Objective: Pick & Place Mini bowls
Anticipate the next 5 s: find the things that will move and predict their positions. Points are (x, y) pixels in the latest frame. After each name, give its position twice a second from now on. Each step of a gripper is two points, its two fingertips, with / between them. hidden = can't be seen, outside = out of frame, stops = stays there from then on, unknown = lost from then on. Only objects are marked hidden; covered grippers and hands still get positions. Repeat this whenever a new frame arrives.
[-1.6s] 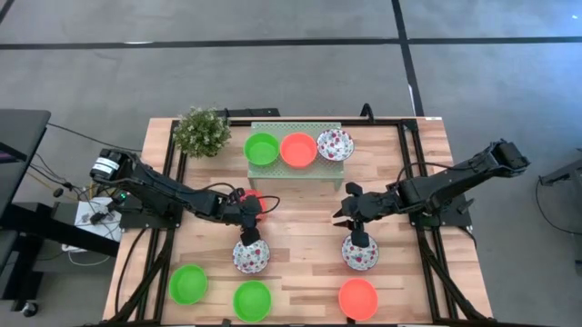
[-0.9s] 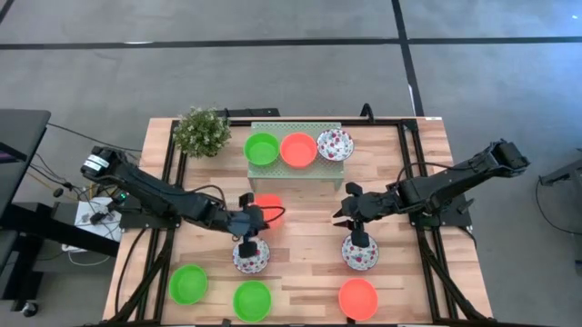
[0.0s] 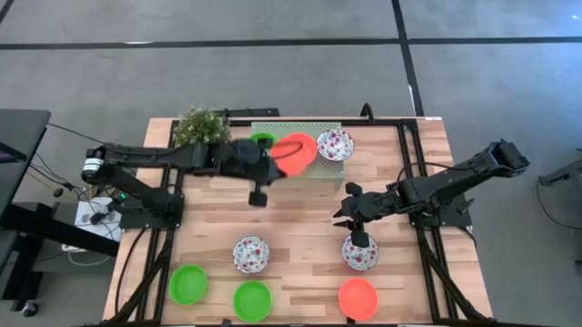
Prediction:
red bowl: (288, 158) (291, 152) (294, 146) stops
robot's left gripper: (287, 175)/(287, 176) (292, 163)/(292, 163) (294, 159)/(294, 159) (292, 159)/(292, 160) (295, 160)/(294, 166) (295, 196)/(293, 203) (274, 244)/(272, 251) (244, 266)/(245, 272) (218, 278)/(222, 281) (202, 282)/(206, 284) (201, 276)/(206, 277)
robot's right gripper: (334, 225)/(333, 218) (334, 225)/(333, 218) (334, 225)/(333, 218) (334, 225)/(333, 218) (334, 225)/(333, 218) (333, 225)/(332, 218) (330, 225)/(330, 218) (323, 224)/(322, 217) (320, 217)/(319, 210) (314, 197)/(314, 189) (314, 186)/(314, 178)

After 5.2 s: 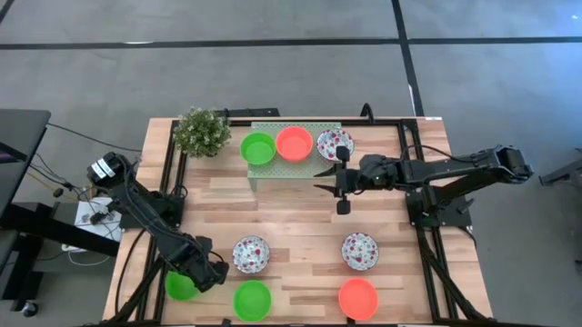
green bowl: (184, 281) (185, 274) (213, 258) (234, 223) (263, 176) (255, 145) (252, 138) (251, 136) (250, 140) (255, 144) (259, 145)
robot's left gripper: (200, 274)/(205, 276) (200, 282)/(201, 282) (219, 274)/(219, 275) (235, 239)/(235, 239) (257, 196)/(257, 196) (252, 158)/(252, 159) (251, 158)/(250, 159) (240, 154)/(239, 154) (240, 158)/(240, 159) (244, 161)/(244, 161) (252, 157)/(251, 160)
robot's right gripper: (314, 185)/(314, 177) (314, 185)/(314, 178) (314, 186)/(314, 178) (314, 186)/(314, 178) (316, 190)/(316, 183) (308, 203)/(308, 196) stops

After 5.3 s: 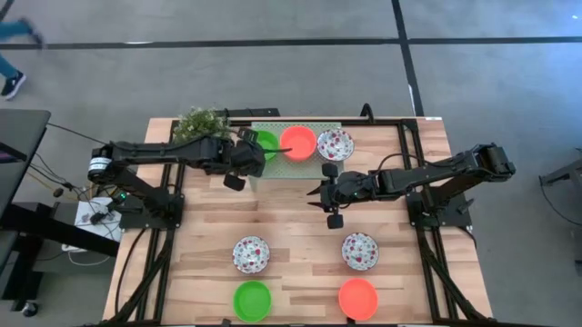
green bowl: (252, 301) (252, 301) (252, 301) (252, 301) (252, 301) (254, 301) (252, 300) (261, 295) (257, 237) (249, 164) (250, 147)
robot's left gripper: (254, 152)/(252, 160) (257, 166)/(257, 179) (255, 229)/(255, 240) (259, 254)/(261, 262) (234, 292)/(242, 295) (233, 293)/(241, 296) (235, 291)/(241, 294) (251, 289)/(251, 289) (238, 221)/(238, 221) (231, 157)/(231, 157) (244, 148)/(244, 148)
robot's right gripper: (308, 203)/(307, 196) (307, 203)/(307, 196) (305, 213)/(304, 205) (298, 203)/(298, 195) (293, 195)/(292, 187) (294, 199)/(292, 190) stops

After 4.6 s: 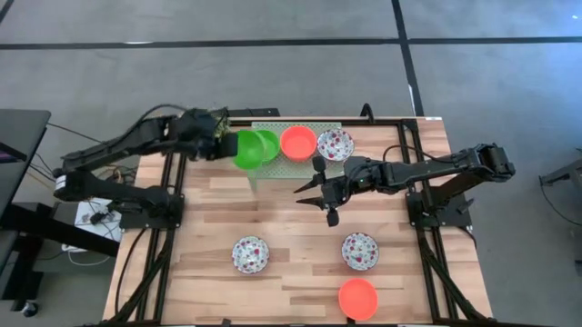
green bowl: (247, 150) (251, 146) (255, 142) (258, 141) (260, 142) stops
robot's left gripper: (234, 153)/(234, 153) (243, 145)/(243, 145) (239, 145)/(239, 145) (241, 142)/(242, 142) (242, 139)/(246, 138) (243, 138)/(246, 139) (244, 138)/(248, 138) (243, 140)/(247, 141) (244, 137)/(248, 138) (234, 141)/(236, 143) (247, 189)/(249, 193)

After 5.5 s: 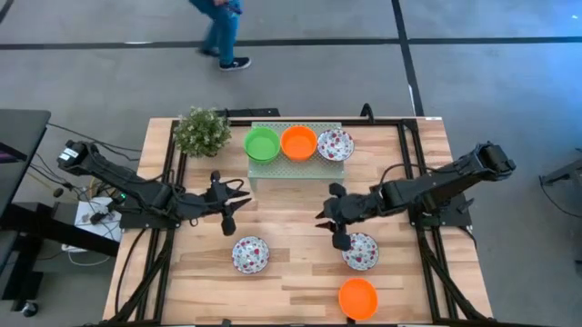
white floral bowl: (360, 252) (360, 252) (360, 252) (360, 252) (360, 252) (360, 252) (360, 251) (357, 250) (348, 246) (336, 232) (333, 155)
robot's right gripper: (316, 226)/(316, 219) (339, 230)/(342, 225) (346, 248)/(349, 242) (362, 235)/(364, 229) (365, 235)/(366, 224) (370, 238)/(371, 227) (362, 237)/(364, 228) (360, 233)/(360, 232) (350, 235)/(350, 234) (337, 214)/(337, 214) (341, 140)/(341, 140)

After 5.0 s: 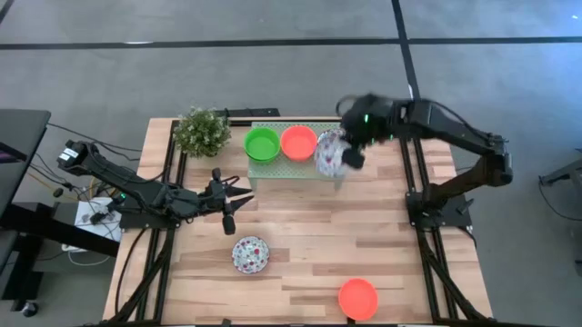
white floral bowl: (333, 155) (336, 147) stops
robot's left gripper: (253, 191)/(254, 196) (253, 191)/(254, 196) (253, 194)/(255, 199) (253, 194)/(255, 199) (254, 194)/(255, 199) (254, 194)/(255, 199) (254, 198)/(255, 203) (255, 203)/(256, 208) (256, 199)/(257, 204) (257, 188)/(258, 193) (258, 183)/(259, 188)
robot's right gripper: (341, 140)/(341, 140) (348, 122)/(348, 122) (345, 129)/(346, 128) (341, 134)/(341, 133) (342, 135)/(344, 133) (344, 129)/(346, 126) (333, 158)/(334, 155) (340, 194)/(340, 190) (344, 240)/(343, 236) (348, 272)/(347, 268) (342, 275)/(340, 271)

